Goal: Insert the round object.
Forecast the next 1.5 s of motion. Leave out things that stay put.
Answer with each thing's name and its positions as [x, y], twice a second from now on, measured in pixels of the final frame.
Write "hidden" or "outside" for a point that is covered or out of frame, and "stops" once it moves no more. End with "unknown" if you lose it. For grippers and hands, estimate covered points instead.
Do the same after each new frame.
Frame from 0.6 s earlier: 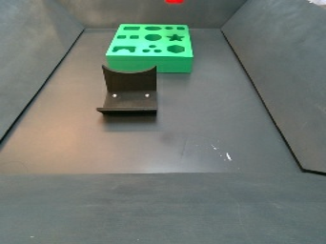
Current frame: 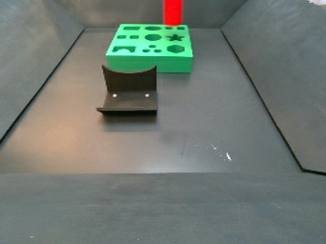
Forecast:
red cylindrical peg: [173, 13] [159, 18] [150, 20] [149, 20]

